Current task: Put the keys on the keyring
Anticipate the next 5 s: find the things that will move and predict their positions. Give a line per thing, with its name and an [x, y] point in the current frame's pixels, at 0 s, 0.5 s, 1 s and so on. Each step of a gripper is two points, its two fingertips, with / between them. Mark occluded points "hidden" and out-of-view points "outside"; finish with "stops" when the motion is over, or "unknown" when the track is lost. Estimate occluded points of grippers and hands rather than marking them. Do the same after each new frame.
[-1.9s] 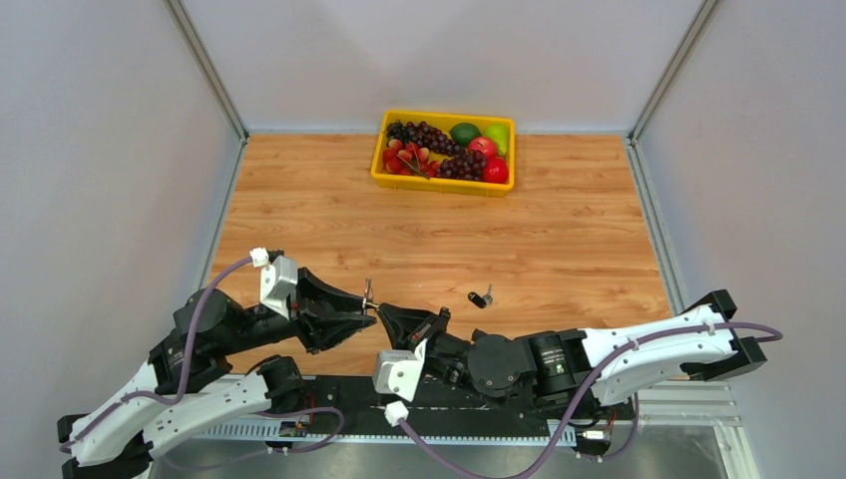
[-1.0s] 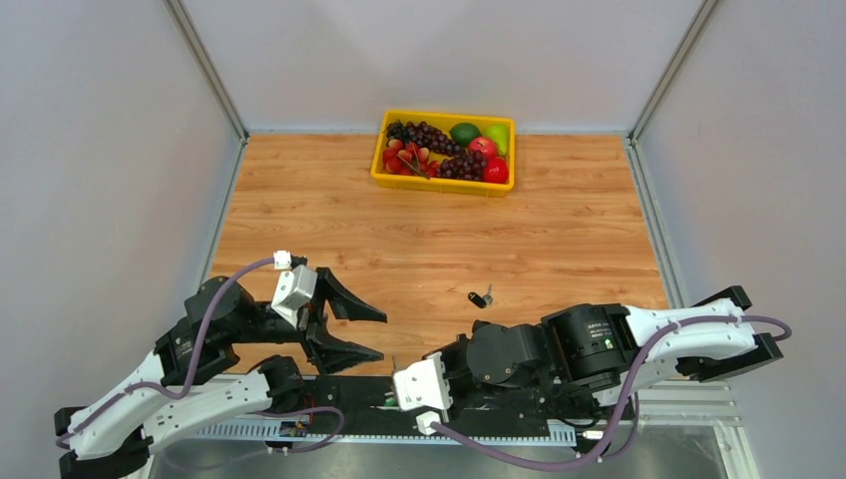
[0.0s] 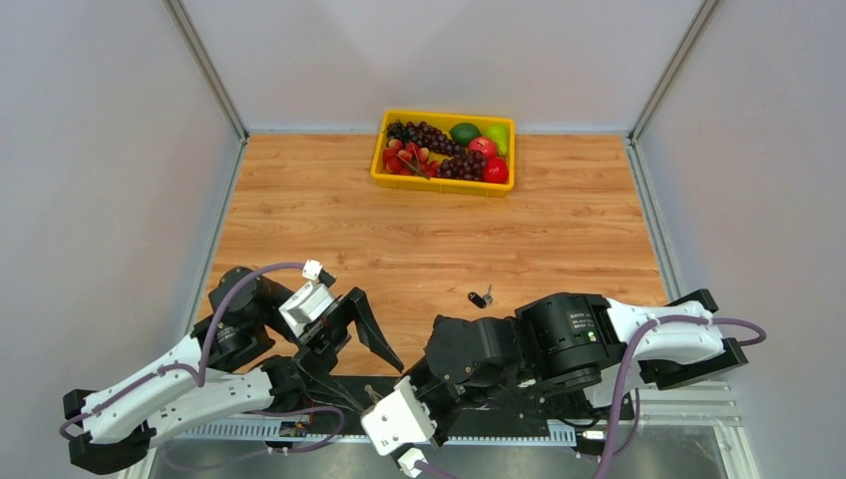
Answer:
metal keyring with keys: [371, 398] hidden [373, 384] [372, 384] [370, 389] [372, 384] [376, 361] [378, 311] [373, 285] [370, 280] [369, 279]
robot's left gripper: [402, 368]/[370, 409] [410, 372]/[387, 403] [406, 379]/[382, 407] [401, 386]/[385, 405] [397, 392]/[395, 395] [397, 385]/[397, 385] [395, 340]/[395, 340] [382, 283]/[382, 283] [371, 258]/[371, 258] [363, 251]/[363, 251] [363, 251]/[363, 251]
robot's right gripper: [390, 399]/[390, 399] [387, 396]/[387, 396] [387, 386]/[387, 386] [387, 380]/[387, 380] [388, 382]/[388, 382] [387, 377]/[387, 377] [402, 356]/[400, 319] [409, 248]/[432, 229] [389, 247]/[403, 238] [368, 255]/[379, 249] [357, 246]/[368, 241]

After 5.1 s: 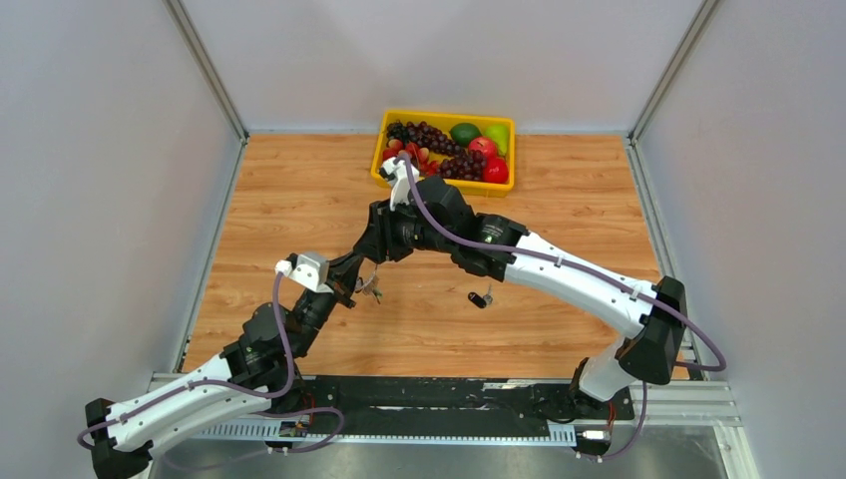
robot's left gripper: [363, 250]/[363, 250] [362, 250]/[362, 250] [362, 250]/[362, 250] [361, 251]/[361, 251] [367, 256]/[374, 260] [369, 259]/[375, 264] [363, 257]/[368, 262] stops

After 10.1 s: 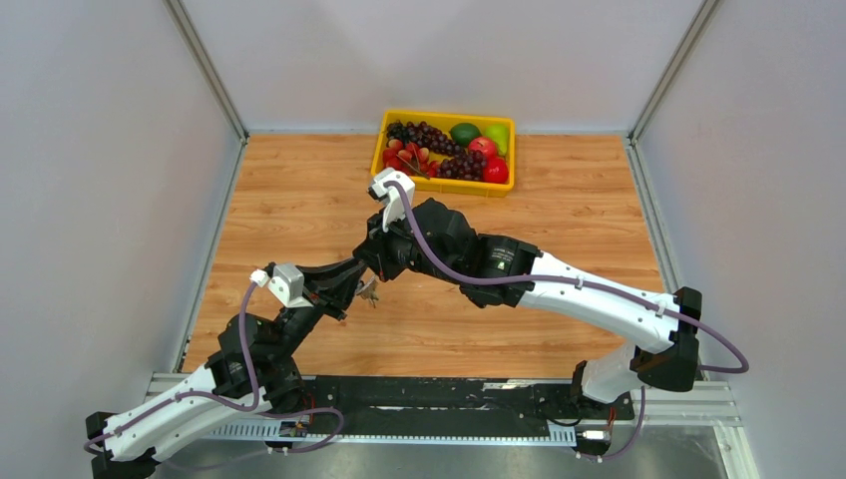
metal keyring with keys: [366, 284] [366, 283] [365, 284] [359, 278] [349, 270] [352, 273] [374, 289] [387, 300] [399, 310] [398, 301] [395, 304]
robot's left gripper: [361, 257]/[366, 261] [364, 259]/[364, 259] [362, 258]/[362, 258] [354, 251]/[354, 251] [343, 247]/[343, 247] [349, 248]/[349, 248] [372, 266]/[372, 266] [385, 275]/[385, 275] [405, 288]/[405, 288] [390, 278]/[390, 278] [377, 277]/[377, 277]
robot's right gripper: [355, 251]/[355, 251] [354, 251]/[354, 251] [353, 250]/[353, 250] [369, 252]/[383, 242] [410, 257]/[428, 247] [450, 283]/[471, 277] [439, 307]/[459, 294] [419, 328]/[433, 303] [442, 312]/[461, 291] [440, 320]/[460, 301] [434, 313]/[454, 297]

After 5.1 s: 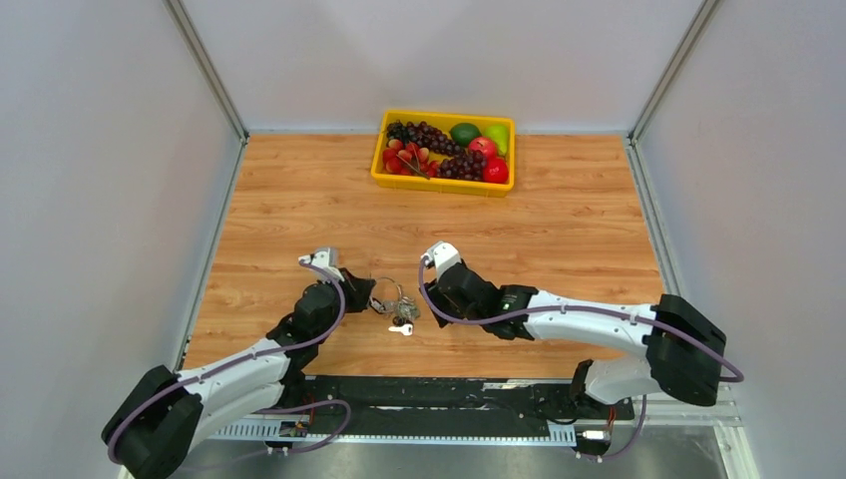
robot's left gripper: [371, 278]/[372, 278] [347, 289]/[374, 282] [349, 284]/[375, 280] [350, 287]/[377, 283] [351, 287]/[378, 284] [351, 286]/[377, 284] [351, 287]/[377, 284] [353, 287]/[379, 285] [370, 287]/[390, 295] [371, 277]/[387, 300] [377, 268]/[391, 299]
robot's right gripper: [432, 307]/[452, 292] [414, 292]/[430, 274] [413, 292]/[423, 276] [407, 291]/[413, 276] [400, 299]/[405, 284] [399, 300]/[401, 292] [397, 298]/[397, 295] [395, 297]/[395, 297] [395, 295]/[395, 295] [407, 297]/[407, 297] [411, 289]/[411, 289]

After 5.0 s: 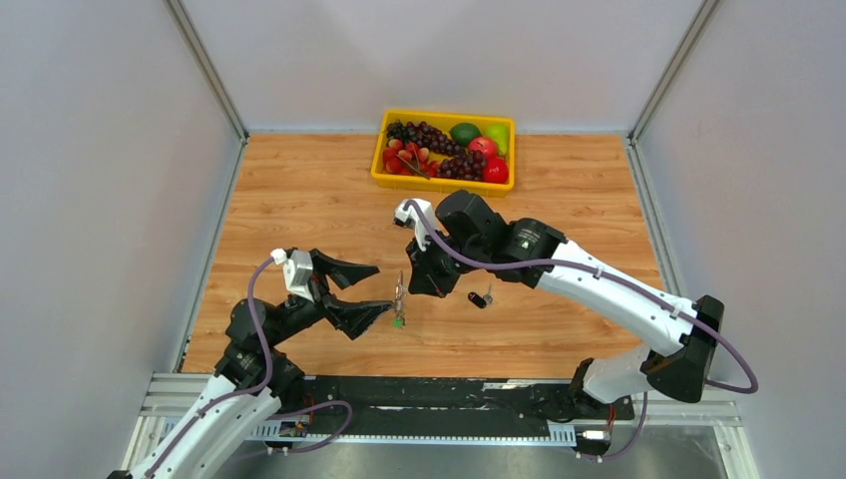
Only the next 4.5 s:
metal keyring with keys: [399, 299] [405, 313] [408, 305] [406, 311] [405, 315] [406, 316] [404, 312] [399, 307] [393, 303] [392, 304]
robot's left gripper: [377, 268]/[391, 299] [403, 275]/[416, 311] [407, 276]/[424, 315] [409, 283]/[421, 308] [416, 294]/[418, 298] [418, 297]/[418, 297] [413, 293]/[413, 293] [405, 288]/[405, 288] [397, 281]/[397, 281] [395, 281]/[395, 281]
robot's right gripper: [411, 289]/[411, 289] [412, 293]/[412, 293] [416, 292]/[416, 292] [415, 294]/[415, 294] [416, 295]/[416, 295] [415, 294]/[415, 294] [410, 274]/[421, 263] [435, 254]/[452, 240] [402, 275]/[411, 263] [385, 273]/[392, 262]

